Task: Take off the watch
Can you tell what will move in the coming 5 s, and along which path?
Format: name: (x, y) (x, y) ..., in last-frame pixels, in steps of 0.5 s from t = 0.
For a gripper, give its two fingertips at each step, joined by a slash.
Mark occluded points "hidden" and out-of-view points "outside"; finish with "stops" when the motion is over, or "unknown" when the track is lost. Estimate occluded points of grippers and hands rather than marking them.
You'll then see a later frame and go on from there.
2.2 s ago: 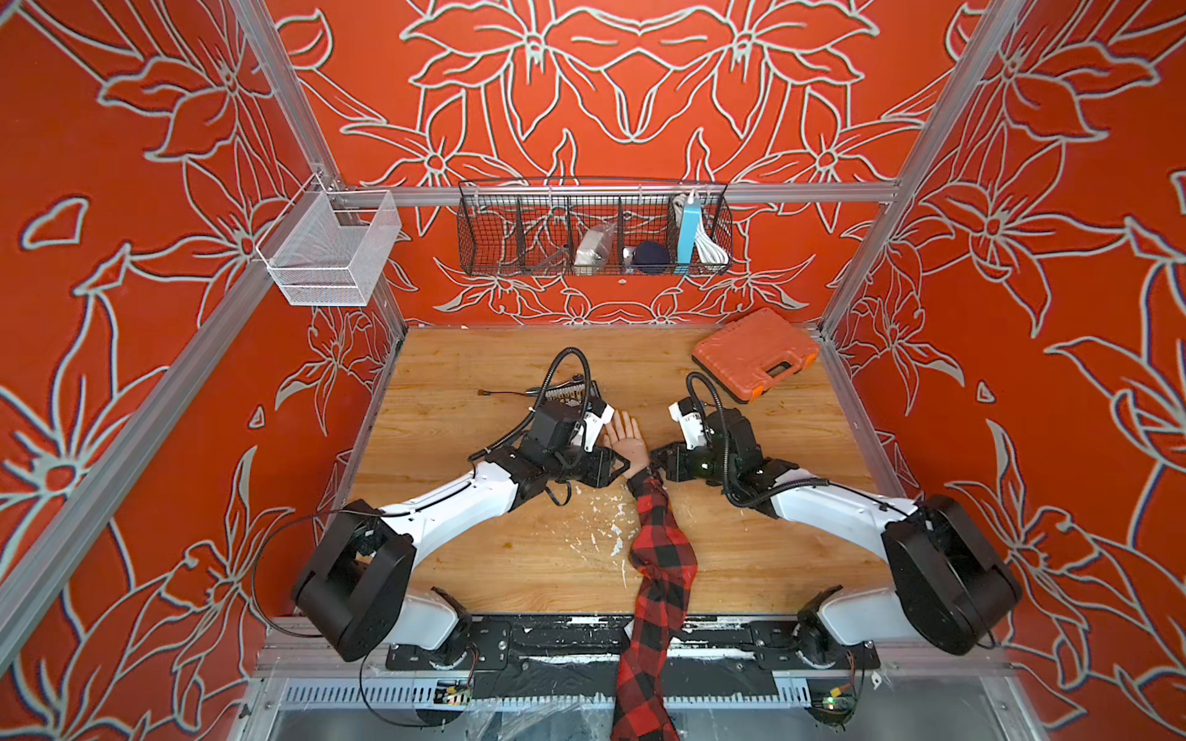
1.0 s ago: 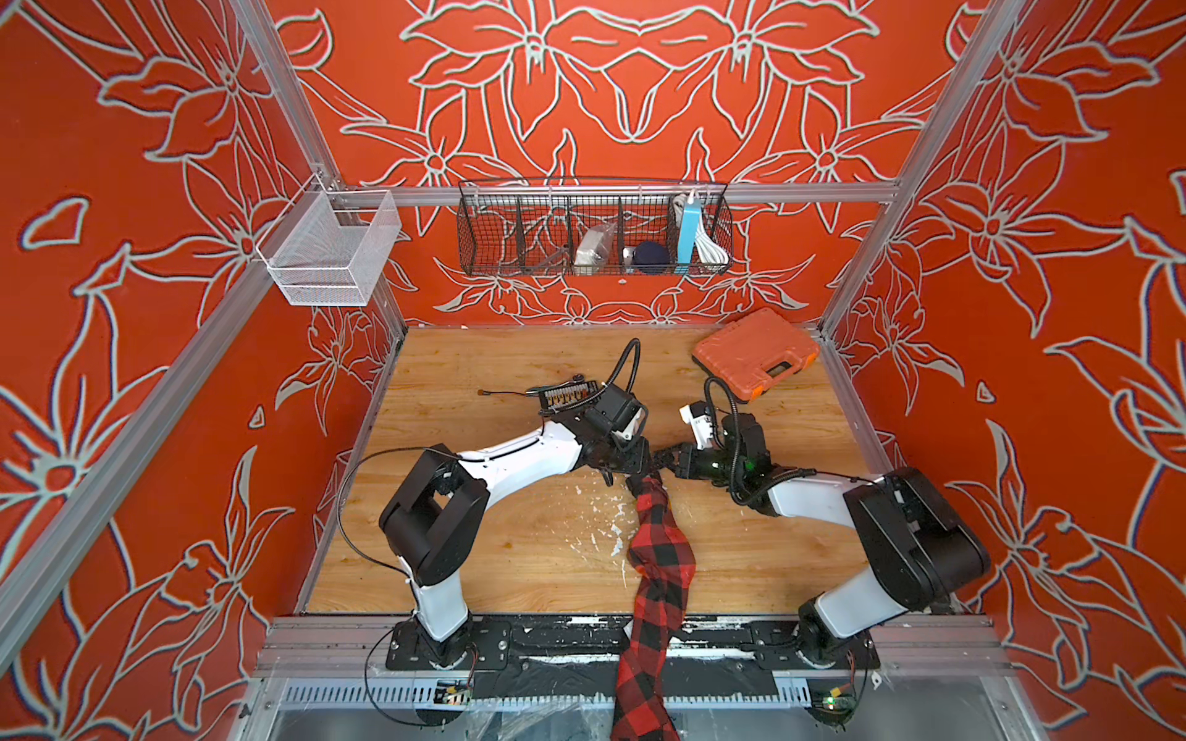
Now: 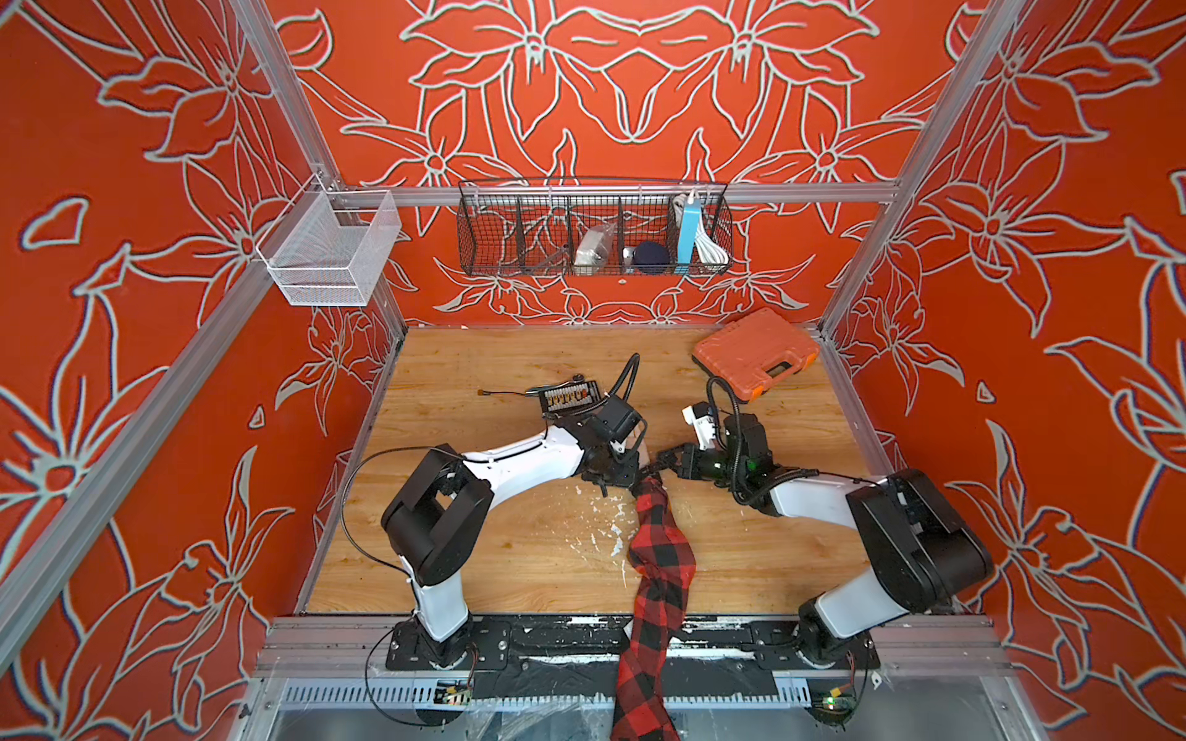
robot's left gripper: (619, 477)/(634, 478) (616, 472)/(632, 474) (624, 465)/(642, 471) (632, 454)/(652, 469) (653, 444)/(669, 460) (652, 464)/(665, 481) (649, 469)/(656, 480) stops
robot's right gripper: (658, 456)/(659, 456) (653, 458)/(666, 461) (663, 449)/(679, 451) (669, 454)/(686, 457) (704, 441)/(723, 447) (714, 445)/(735, 452) (714, 445)/(734, 452) (714, 445)/(734, 452) (714, 445)/(734, 452) (713, 446)/(732, 454) (679, 469)/(699, 470)

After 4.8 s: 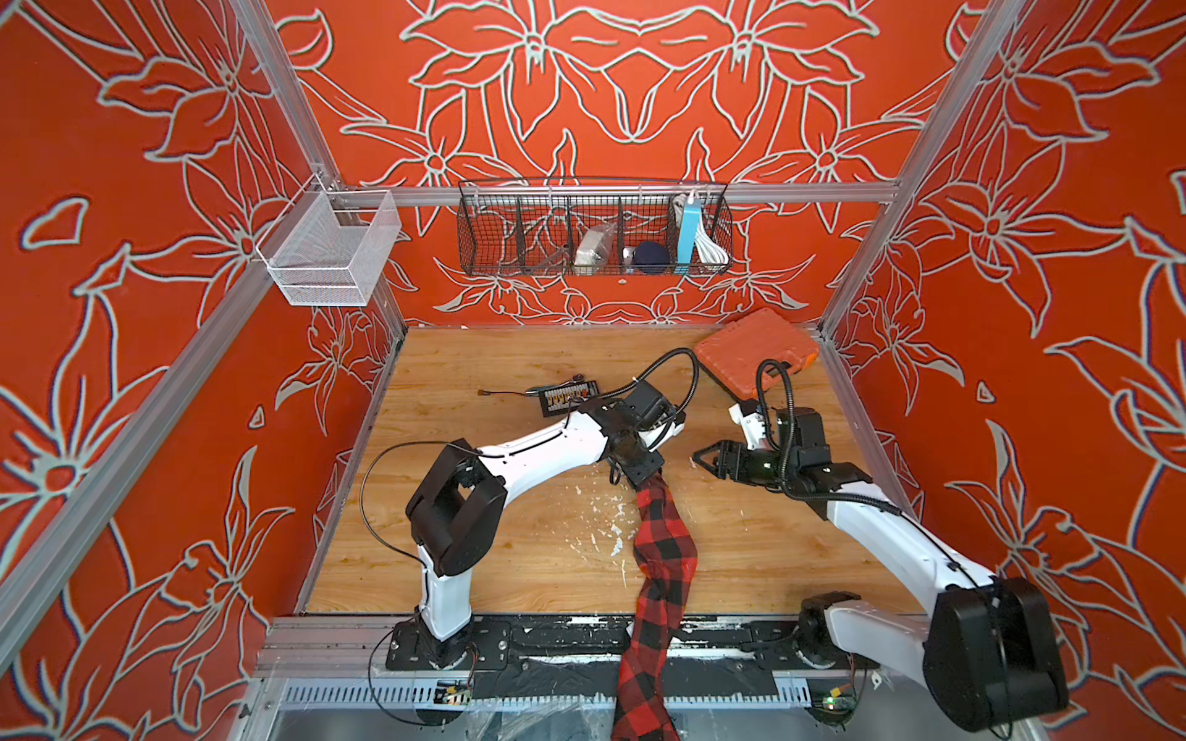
robot's left gripper: (645, 461)/(652, 469) (646, 464)/(652, 471) (643, 465)/(650, 470) (641, 462)/(647, 466) (642, 463)/(648, 467) (640, 461)/(646, 464) (639, 455)/(645, 459) (629, 454)/(635, 458) (618, 459)/(625, 463) (609, 470)/(616, 474) (606, 472)/(613, 476)
robot's right gripper: (694, 457)/(713, 462) (673, 479)/(691, 477) (675, 460)/(689, 446) (658, 463)/(665, 448) (650, 473)/(653, 463) (647, 466)/(648, 463) (648, 458)/(649, 457) (642, 455)/(643, 454) (657, 454)/(657, 453) (668, 457)/(669, 456) (670, 444)/(690, 435)

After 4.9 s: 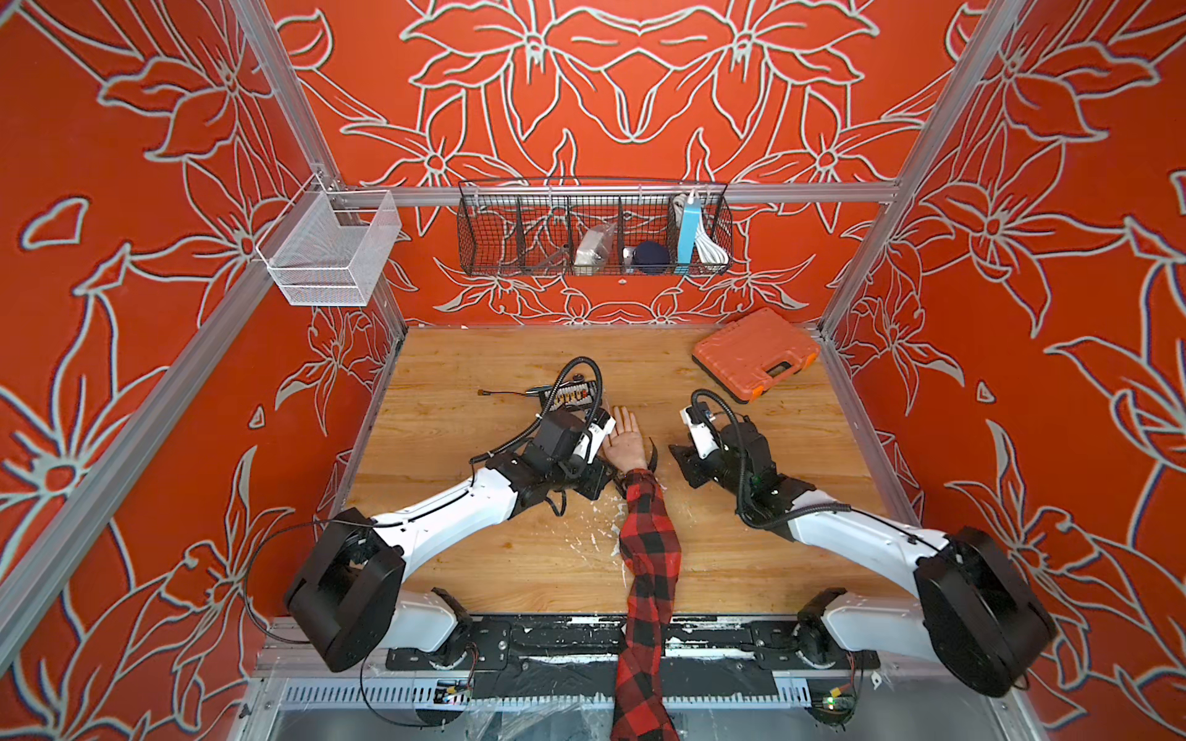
black wristwatch: (636, 467) (625, 472) (620, 482) (608, 480) (592, 468) (571, 441) (562, 463) (555, 471) stops
robot's left gripper: (609, 469)/(616, 473) (598, 473)/(605, 477) (598, 471)/(605, 474) (605, 458)/(612, 461) (590, 429)/(597, 433) (551, 435)/(559, 437) (550, 448)/(559, 450) (518, 450)/(532, 449) (504, 448)/(520, 442) (534, 449)/(552, 447) (560, 472)/(574, 470)
robot's right gripper: (669, 447)/(687, 437) (657, 462)/(680, 454) (627, 485)/(652, 476) (616, 495)/(643, 485) (626, 478)/(656, 467) (642, 470)/(673, 458) stops

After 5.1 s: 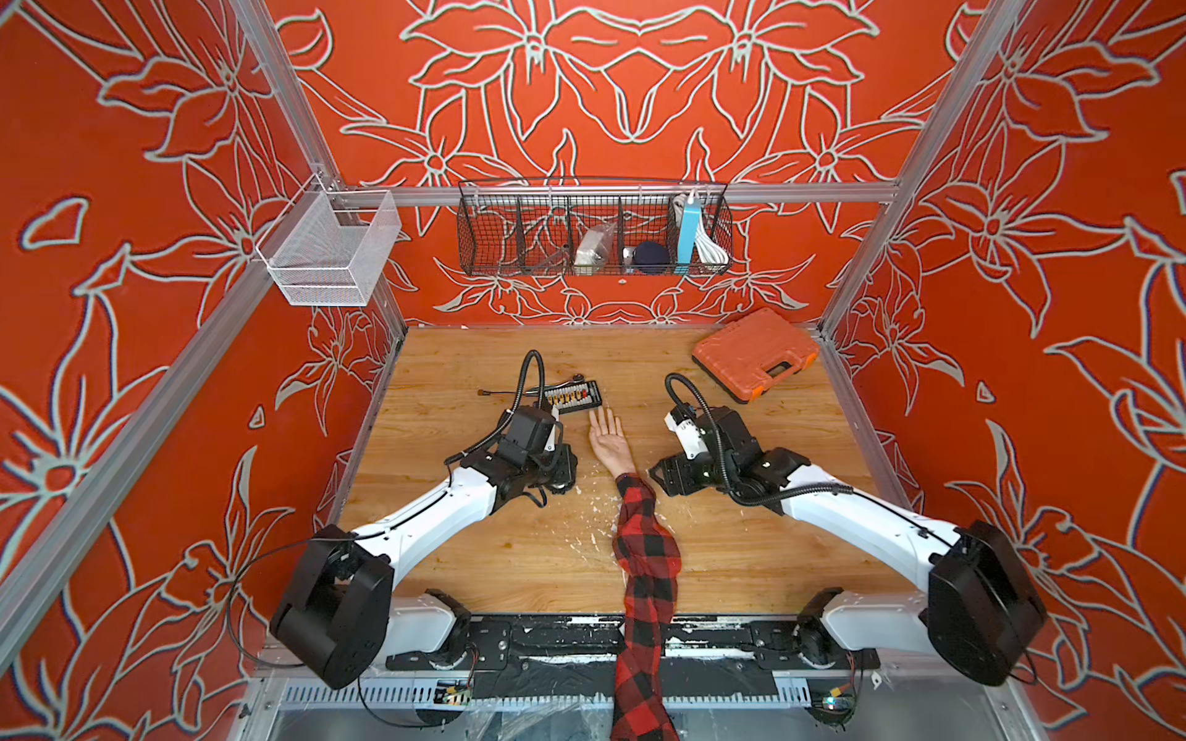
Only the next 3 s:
black wristwatch: (560, 476) (563, 469) (539, 471) stops
robot's left gripper: (567, 463)/(576, 462) (568, 439)/(568, 439) (549, 436)/(572, 433) (497, 409)/(540, 406) (451, 450)/(495, 447) (452, 445)/(495, 439) (454, 442)/(497, 437)
robot's right gripper: (651, 473)/(680, 462) (653, 473)/(681, 462) (657, 471)/(685, 461) (722, 424)/(768, 421) (766, 440)/(813, 443) (759, 435)/(805, 436) (757, 432)/(804, 432)

